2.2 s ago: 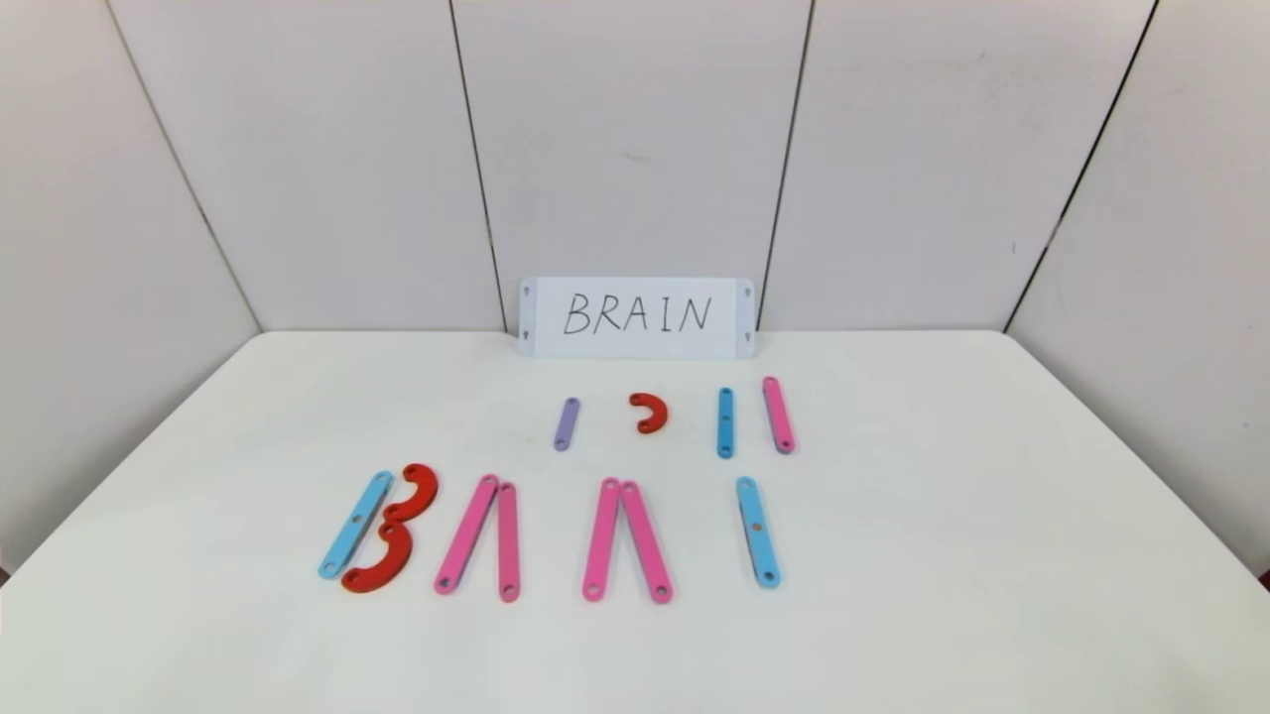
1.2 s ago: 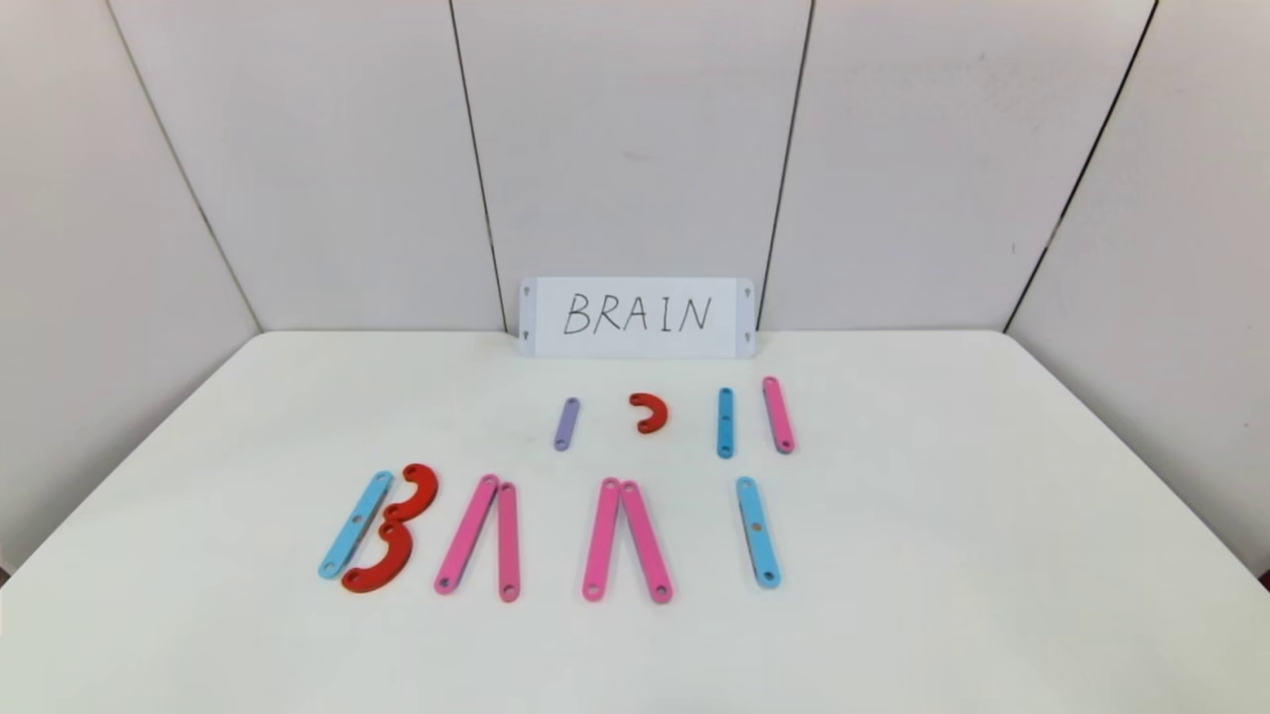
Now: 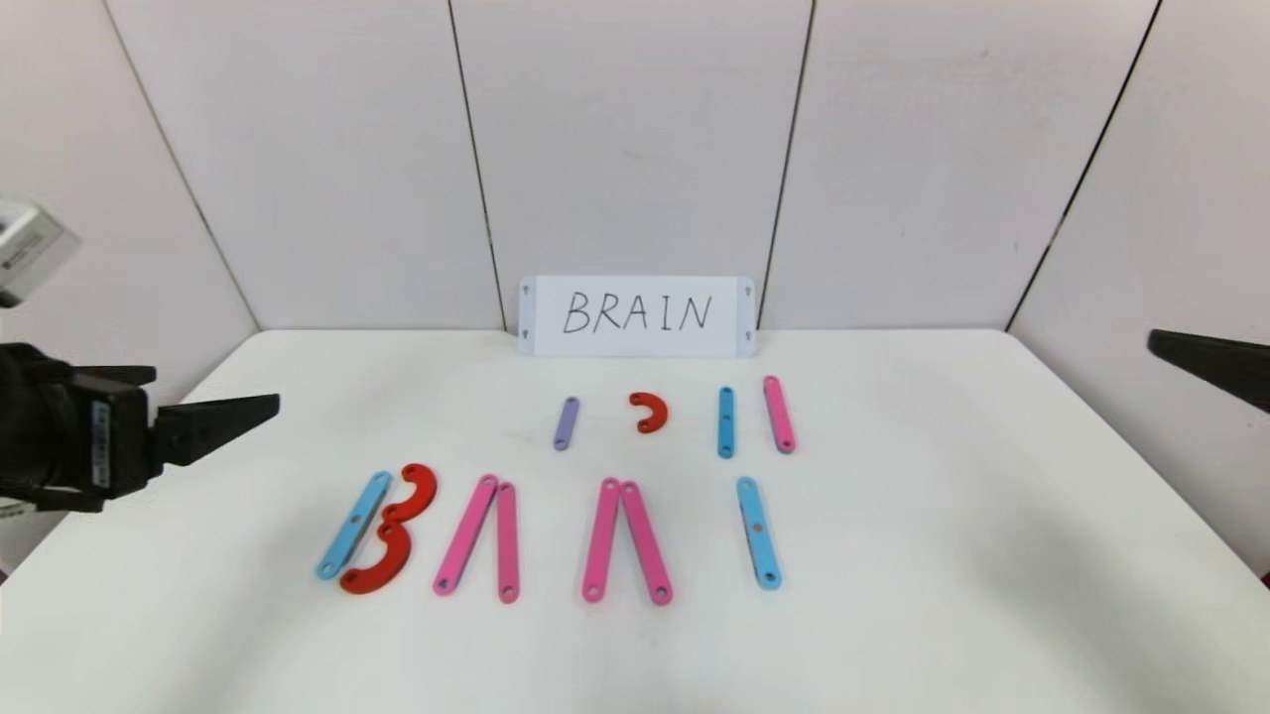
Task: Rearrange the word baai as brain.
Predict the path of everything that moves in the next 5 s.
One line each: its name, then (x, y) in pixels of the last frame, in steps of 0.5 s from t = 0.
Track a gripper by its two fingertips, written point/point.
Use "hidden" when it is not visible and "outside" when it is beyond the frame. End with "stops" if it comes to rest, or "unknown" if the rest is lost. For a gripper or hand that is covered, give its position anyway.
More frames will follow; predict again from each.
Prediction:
long pink strip: (466, 534) (466, 534) (466, 534) (466, 534) (466, 534) (466, 534) (466, 534) (462, 534) (467, 522) (475, 499) (460, 399)
robot's left gripper: (139, 382)/(257, 404) (273, 380)/(365, 409) (320, 434)/(399, 477) (367, 473)/(439, 524) (390, 494)/(458, 543) (407, 510)/(474, 561) (418, 514)/(484, 565) (438, 528)/(470, 553) (451, 535)/(461, 543) (469, 498)/(481, 503) (450, 406)/(462, 406)
robot's right gripper: (1189, 339)/outside (982, 332)/(1078, 317) (912, 369)/(991, 353) (902, 383)/(980, 369) (900, 389)/(978, 374) (898, 394)/(975, 378) stops

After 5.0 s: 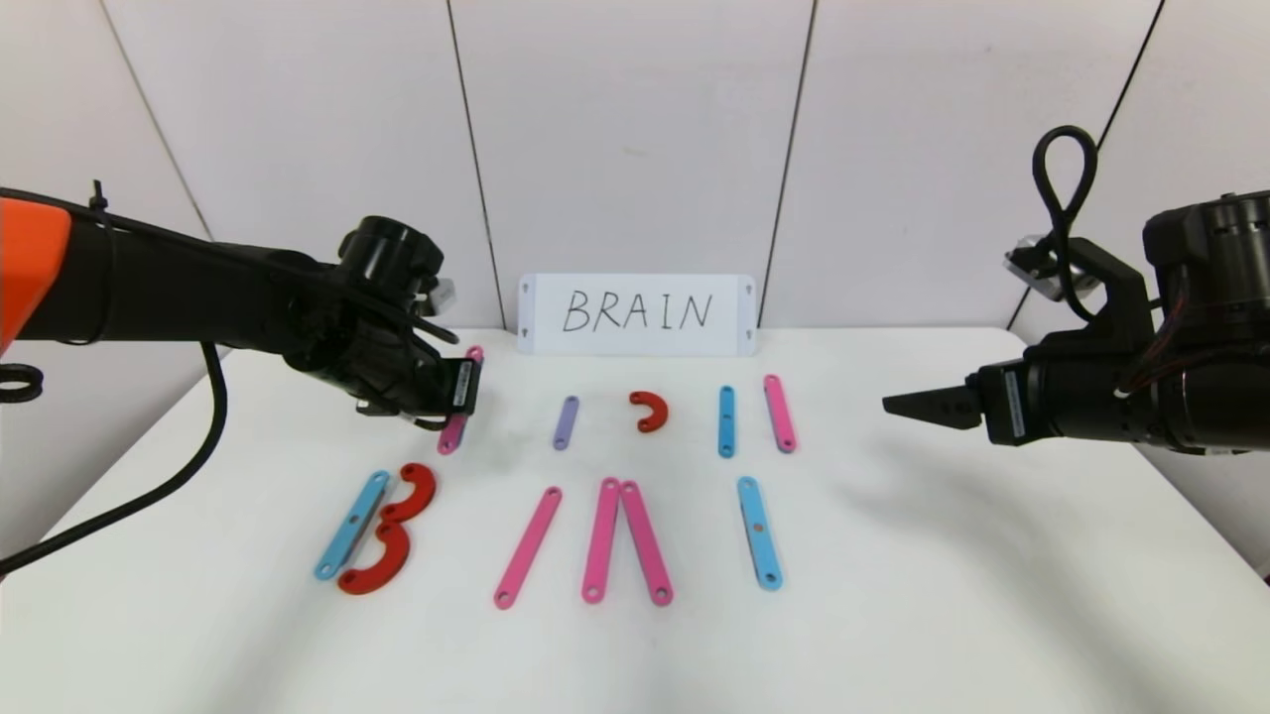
long pink strip: (528, 547) (528, 547) (528, 547) (528, 547) (528, 547) (528, 547) (528, 547) (528, 547) (528, 547) (515, 538) (518, 509)
robot's left gripper: (450, 406)/(462, 406) (426, 394)/(438, 393) (424, 403)/(435, 401) (409, 407)/(450, 402) (388, 395)/(465, 385) (425, 440)/(503, 465) (462, 486)/(539, 527) (472, 501)/(548, 543) (487, 513)/(536, 541) (506, 527)/(517, 532) (509, 509)/(520, 514)

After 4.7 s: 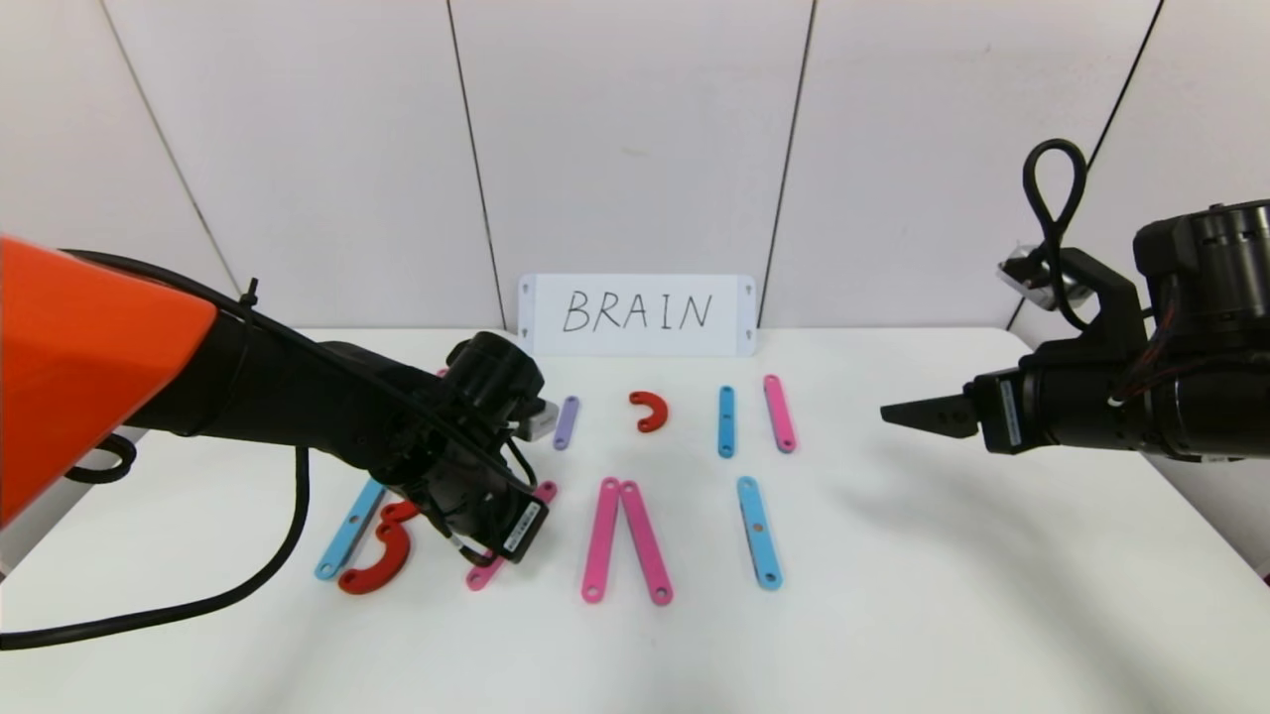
long pink strip: (512, 535) (526, 485) (582, 411) (641, 399) (671, 409) (680, 421) (693, 428) stops
robot's left gripper: (506, 527)/(517, 533) (517, 474)/(528, 478) (574, 400)/(586, 401) (637, 393)/(648, 394) (666, 407)/(677, 408) (671, 414)/(681, 416) (661, 412)/(706, 418) (647, 400)/(721, 409) (612, 373)/(687, 378) (502, 372)/(575, 371) (412, 377)/(488, 368)

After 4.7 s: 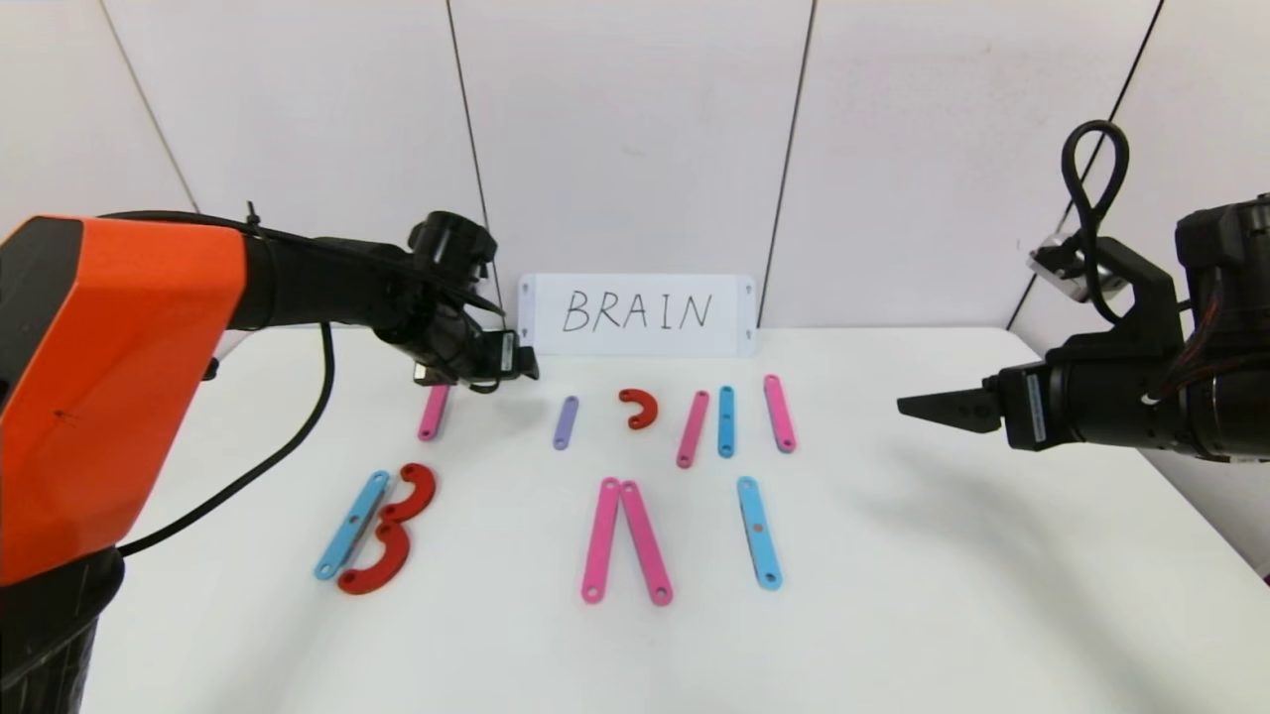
long pink strip: (437, 403) (437, 403) (437, 403) (437, 403) (433, 404) (433, 402) (434, 409) (444, 456) (460, 497) (469, 521) (470, 530)
robot's left gripper: (454, 378)/(529, 373) (393, 383)/(468, 371) (386, 397)/(461, 386) (395, 403)/(462, 394) (424, 404)/(441, 402) (424, 403)/(435, 402) (434, 401)/(446, 400) (441, 454)/(455, 454) (457, 494)/(471, 495) (464, 513)/(478, 513) (450, 519)/(492, 521)

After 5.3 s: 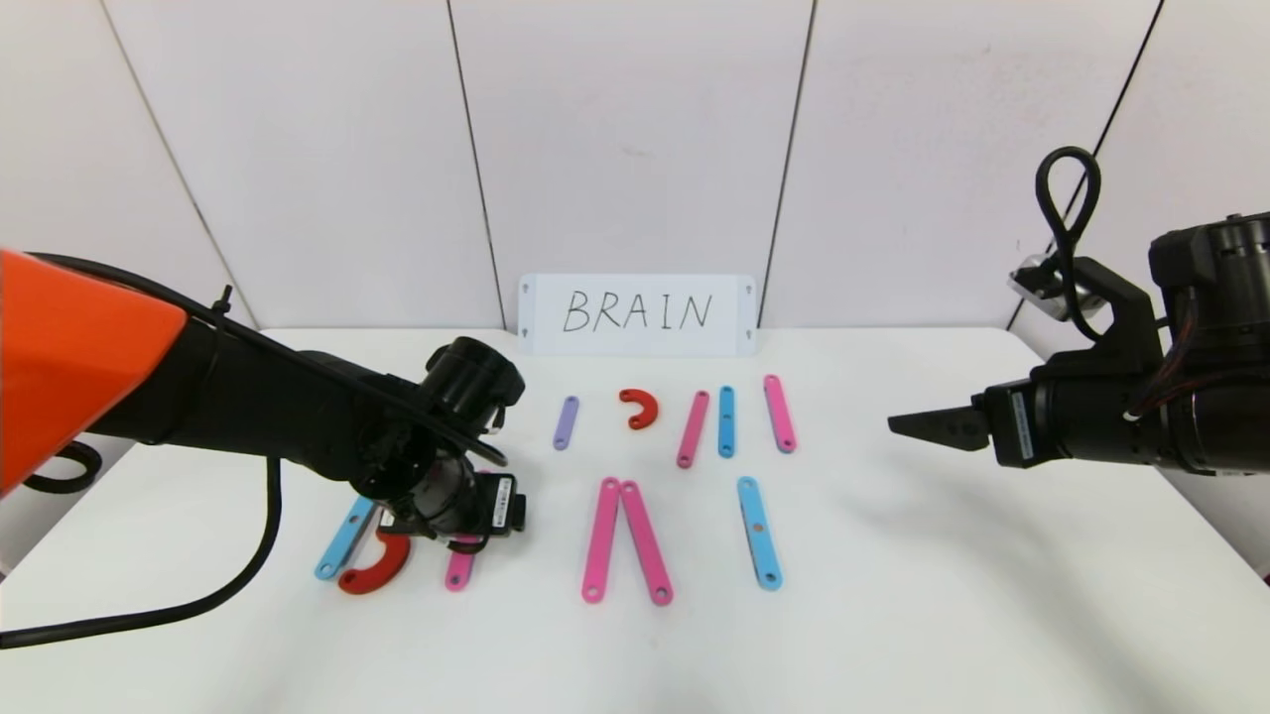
red curved piece: (639, 409) (639, 409) (639, 409) (639, 409) hidden hidden hidden hidden hidden hidden (569, 396)
robot's left gripper: (431, 519)/(514, 522) (442, 499)/(533, 501) (491, 413)/(576, 416) (546, 385)/(625, 390) (580, 396)/(654, 404) (597, 403)/(670, 412) (599, 402)/(660, 409) (624, 406)/(636, 407) (623, 403)/(634, 404) (613, 366)/(624, 367) (562, 383)/(575, 385)

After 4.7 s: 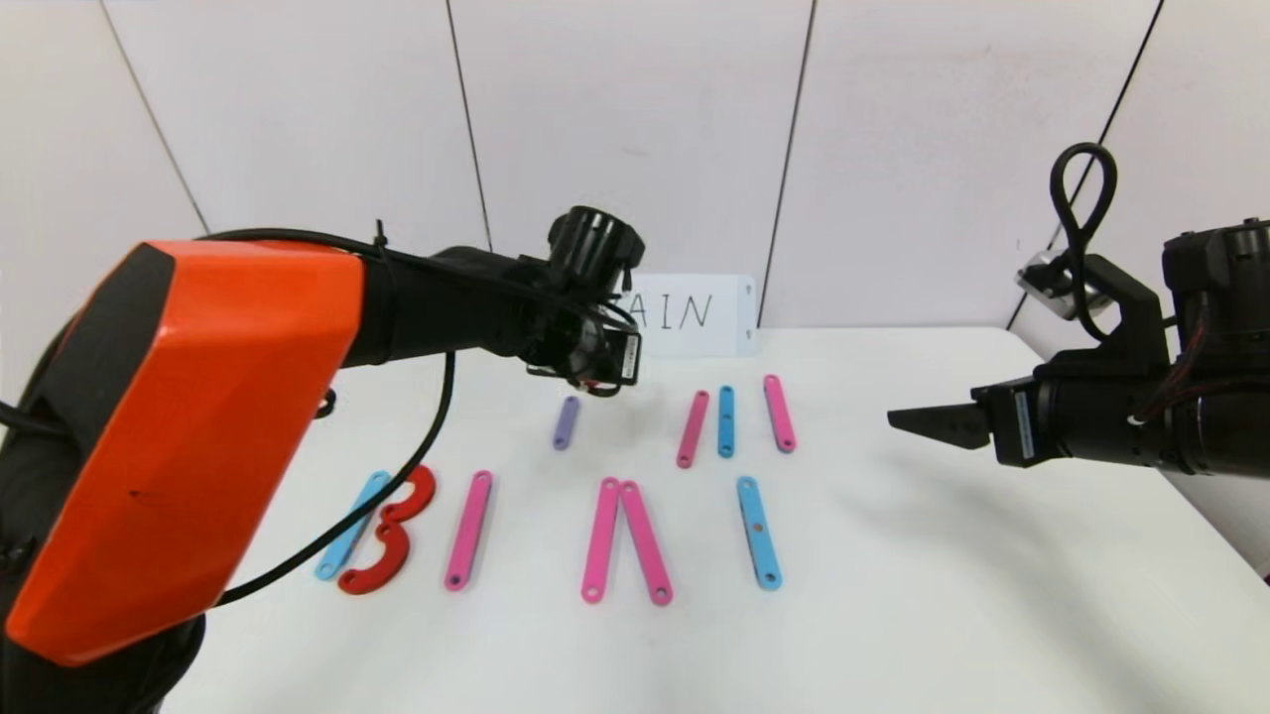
red curved piece: (597, 371) (544, 417) (522, 465) (517, 487) stops
robot's left gripper: (594, 362)/(606, 364) (541, 408)/(554, 410) (521, 462)/(535, 463) (517, 481)/(531, 482) (516, 488)/(529, 491) (518, 487)/(531, 490) (518, 486)/(535, 490) (499, 471)/(569, 486) (498, 457)/(581, 472) (466, 471)/(551, 477) (464, 481)/(547, 483)

